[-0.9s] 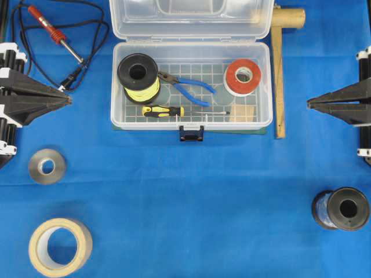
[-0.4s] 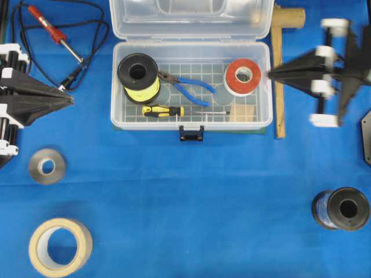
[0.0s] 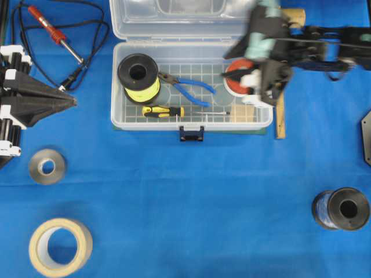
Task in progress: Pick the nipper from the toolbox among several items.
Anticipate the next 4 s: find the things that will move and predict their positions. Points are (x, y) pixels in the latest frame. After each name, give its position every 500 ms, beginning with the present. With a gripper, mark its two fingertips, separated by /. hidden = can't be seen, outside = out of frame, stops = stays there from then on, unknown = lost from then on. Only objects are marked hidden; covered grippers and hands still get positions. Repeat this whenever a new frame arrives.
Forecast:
blue-handled nipper pliers: (185, 87) (185, 87) (184, 85) (186, 73) (193, 93) (188, 173) (194, 182) (197, 183) (198, 182)
robot's right gripper: (220, 78)/(227, 55) (192, 87)/(200, 62) (193, 82)/(196, 74) (191, 69)/(194, 61) (207, 96)/(209, 86) (204, 174)/(204, 164) (208, 182)/(209, 174) (214, 184)/(214, 148) (294, 156)/(290, 113)

